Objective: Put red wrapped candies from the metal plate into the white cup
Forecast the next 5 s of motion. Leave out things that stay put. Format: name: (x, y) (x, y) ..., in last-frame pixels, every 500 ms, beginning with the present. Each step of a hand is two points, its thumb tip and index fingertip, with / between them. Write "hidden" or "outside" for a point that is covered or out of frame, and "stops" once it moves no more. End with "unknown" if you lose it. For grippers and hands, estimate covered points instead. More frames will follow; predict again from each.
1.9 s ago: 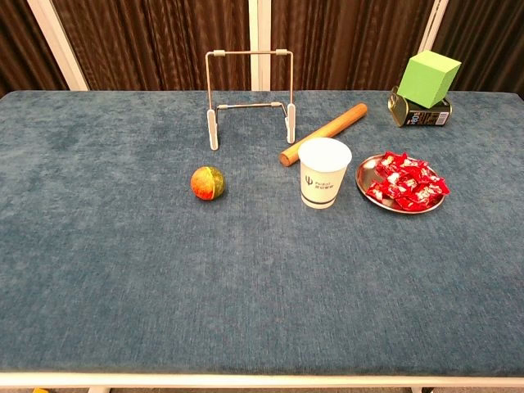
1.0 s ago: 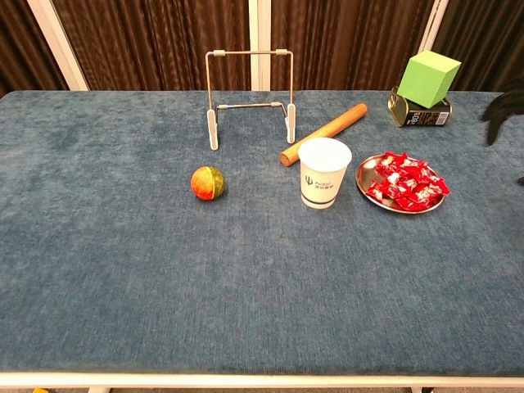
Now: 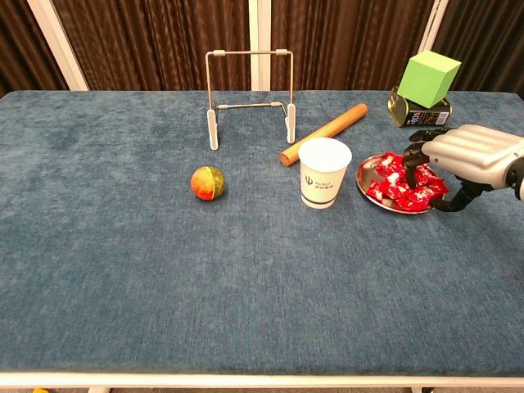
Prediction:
red wrapped candy: (422, 194) (423, 174) (376, 124) (319, 177) hidden hidden hidden hidden hidden hidden hidden
red wrapped candy: (395, 190) (391, 189) (391, 189) (391, 189) (391, 189) (389, 189) (387, 187) (390, 183) (375, 125) (326, 132) (314, 172)
five-fingered robot hand: (431, 202)/(412, 186) (431, 183)/(413, 168) (382, 133)/(367, 115) (344, 152)/(319, 128) (412, 156)/(388, 129) (404, 197)/(380, 174) (395, 197)/(379, 175) (398, 187)/(389, 174) (381, 131)/(373, 117) (333, 134)/(324, 124) (359, 133)/(328, 97)

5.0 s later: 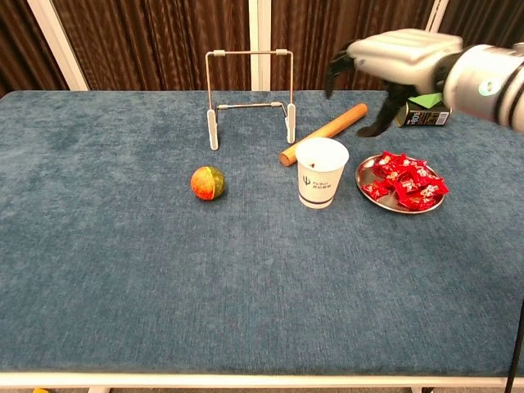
red wrapped candy: (377, 190) (377, 190) (375, 190) (372, 176) (363, 122) hidden hidden hidden hidden hidden hidden
red wrapped candy: (420, 174) (420, 174) hidden hidden (420, 174) (420, 174) (420, 174) (420, 174) (413, 174) (410, 175) (409, 156)
red wrapped candy: (407, 186) (407, 186) (407, 186) hidden (406, 185) (406, 185) (406, 185) (406, 185) (400, 189) (394, 192) (393, 193)
five-fingered robot hand: (359, 133)/(328, 97) (391, 179)/(372, 160) (381, 196)/(364, 181) (377, 184)/(363, 169) (364, 135)/(347, 114) (347, 148)/(320, 121) (411, 163)/(386, 140) (435, 178)/(416, 158) (424, 183)/(407, 164) (414, 183)/(402, 171) (410, 163)/(401, 155)

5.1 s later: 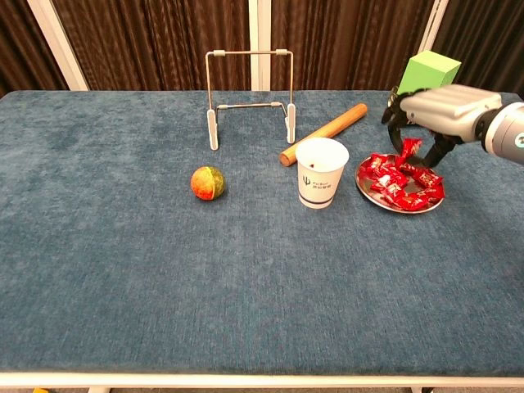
red wrapped candy: (409, 151) (338, 119) (325, 156) stops
red wrapped candy: (393, 193) (393, 193) (393, 193) (393, 193) (392, 192) (390, 173) (387, 147) hidden hidden hidden hidden
red wrapped candy: (383, 183) (383, 183) (383, 183) (383, 183) (383, 180) (381, 178) (377, 179) (376, 179) (376, 179) (376, 179) (375, 174)
five-fingered robot hand: (409, 159)/(400, 151) (339, 131)/(330, 123) (351, 138)/(331, 121) (389, 156)/(366, 132) (400, 194)/(381, 176) (393, 181)/(378, 167) (378, 155)/(362, 141) (343, 156)/(323, 142) (370, 155)/(351, 138) (387, 178)/(373, 163) (382, 180)/(369, 168)

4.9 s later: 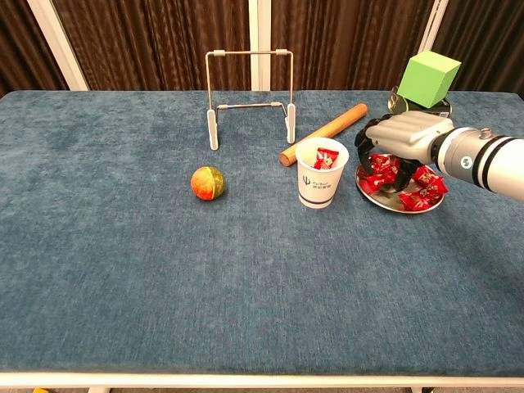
red wrapped candy: (375, 182) (377, 145) (346, 143) (310, 158) (309, 160) stops
red wrapped candy: (395, 174) (396, 176) (396, 176) (396, 176) (396, 176) (397, 177) (396, 178) (394, 162) (352, 118) (315, 164) (315, 165)
five-fingered robot hand: (383, 187)/(369, 174) (378, 153)/(366, 143) (347, 149)/(334, 140) (352, 155)/(311, 105) (410, 151)/(393, 134) (411, 178)/(395, 162) (404, 187)/(390, 170) (395, 168)/(383, 155) (359, 122)/(345, 107) (339, 145)/(313, 126) (394, 151)/(373, 130)

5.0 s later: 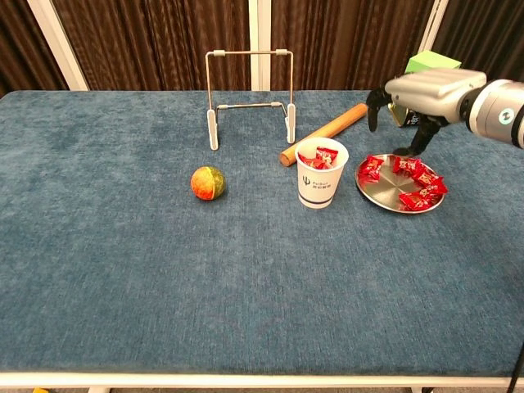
red wrapped candy: (371, 169) (371, 169) (373, 173) (376, 174) (371, 159) (343, 118) (321, 160) stops
red wrapped candy: (407, 165) (407, 165) (407, 165) (407, 165) (407, 165) (407, 165) (407, 165) (407, 165) (407, 165) (411, 170) (399, 157)
five-fingered robot hand: (394, 151)/(373, 130) (383, 174)/(363, 156) (392, 179)/(373, 161) (389, 178)/(374, 165) (379, 161)/(367, 151) (352, 120)/(338, 111) (340, 154)/(311, 126) (425, 147)/(404, 127) (423, 165)/(406, 150) (413, 181)/(400, 165) (404, 163)/(391, 151)

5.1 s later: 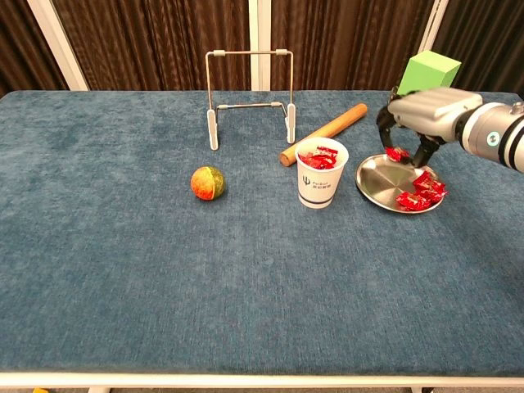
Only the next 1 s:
red wrapped candy: (397, 154) (332, 117) (316, 145)
five-fingered robot hand: (402, 160)/(389, 148) (339, 124)/(323, 111) (326, 143)/(302, 126)

